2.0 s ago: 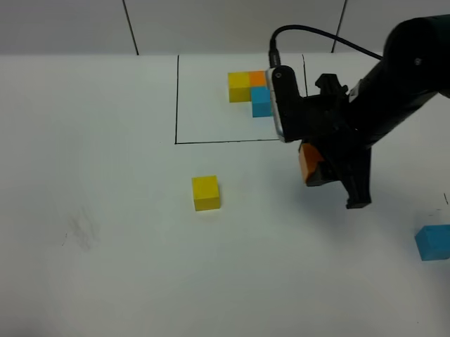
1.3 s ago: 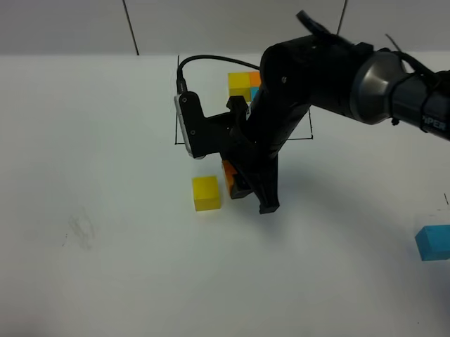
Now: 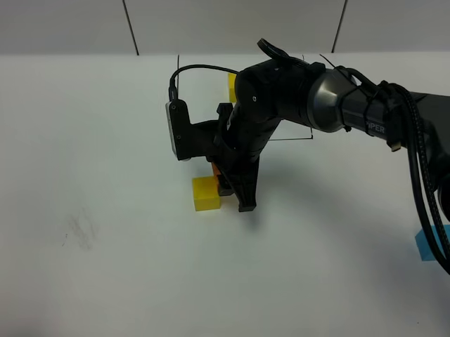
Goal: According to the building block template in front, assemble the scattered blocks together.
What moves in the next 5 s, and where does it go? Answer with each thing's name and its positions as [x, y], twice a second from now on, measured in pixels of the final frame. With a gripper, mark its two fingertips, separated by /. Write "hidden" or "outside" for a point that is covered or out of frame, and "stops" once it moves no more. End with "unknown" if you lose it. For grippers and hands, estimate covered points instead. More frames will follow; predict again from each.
orange cube: [226, 176] [227, 180] [229, 183] [229, 186] [229, 188] [228, 190] [226, 190] [225, 188] stops
black robot gripper: [224, 192]/[223, 166] [226, 196]/[224, 170] [228, 199]/[226, 173] [228, 201]/[226, 176] [228, 204]/[226, 179] [227, 206]/[224, 180] [225, 206]/[221, 180] [223, 206]/[220, 177] [222, 207]/[219, 174] [229, 195]/[227, 159] [248, 167]/[245, 129]

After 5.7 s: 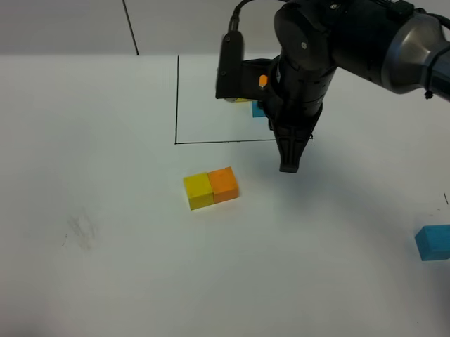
blue cube: [434, 243] [434, 243] [434, 243] [434, 243] [434, 243] hidden [422, 242] [420, 242] [434, 249] [425, 222] [411, 196]
black robot gripper: [274, 128]/[271, 88] [353, 145]/[347, 109] [415, 213]/[413, 183] [443, 249]/[449, 222] [429, 244]/[448, 217] [417, 253]/[439, 223] [410, 256]/[428, 230] [412, 250]/[425, 231] [427, 257]/[440, 238] [418, 232]/[432, 211] [384, 212]/[397, 191]

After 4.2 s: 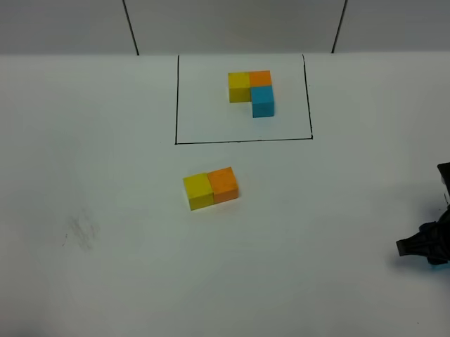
blue cube: [441, 252] [417, 208] hidden hidden hidden hidden hidden [225, 223] [225, 220] [224, 214] [225, 211]
black robot gripper: [435, 260]/[448, 241] [411, 218]/[424, 197] [367, 216]/[381, 195] [321, 224]/[335, 203] [275, 231]/[289, 209] [230, 237]/[244, 215] [215, 237]/[231, 216] [213, 234]/[231, 216] [212, 229]/[231, 212] [210, 223]/[231, 206] [210, 220]/[231, 203]

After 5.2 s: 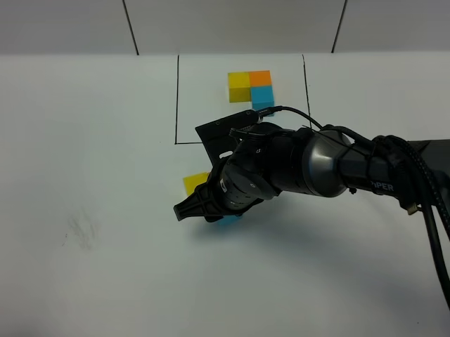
orange cube: hidden hidden [223, 184] [222, 184] [221, 183] [221, 182] [220, 180] [219, 178] [218, 176] stops
yellow cube: [198, 191] [198, 191] [198, 190] [198, 190] [198, 190] [198, 189] [197, 187] [196, 185] [194, 184] stops
blue cube: [226, 209] [227, 210] [228, 209] [229, 207] [234, 204] [234, 206] [232, 203] [229, 200] [227, 197] [226, 196] hidden
black robot gripper: [212, 218]/[233, 201] [212, 219]/[234, 202] [213, 219]/[234, 202] [214, 217]/[235, 199] [220, 215]/[240, 197] [221, 217]/[240, 199] [219, 214]/[238, 195] [217, 211]/[236, 192] [215, 209]/[234, 190] [212, 211]/[234, 188] [208, 218]/[238, 186]

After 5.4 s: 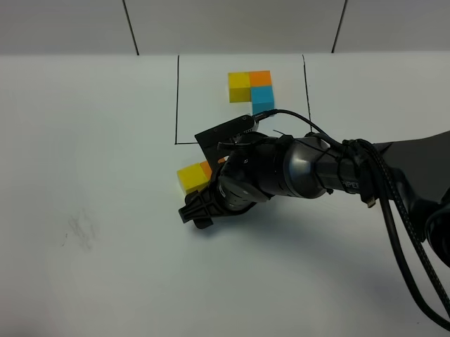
black robot gripper: [203, 224]/[241, 185] [209, 227]/[248, 186] [224, 218]/[263, 176] [253, 202]/[291, 161] [323, 199]/[359, 159] [402, 263]/[429, 225] outside outside outside outside outside

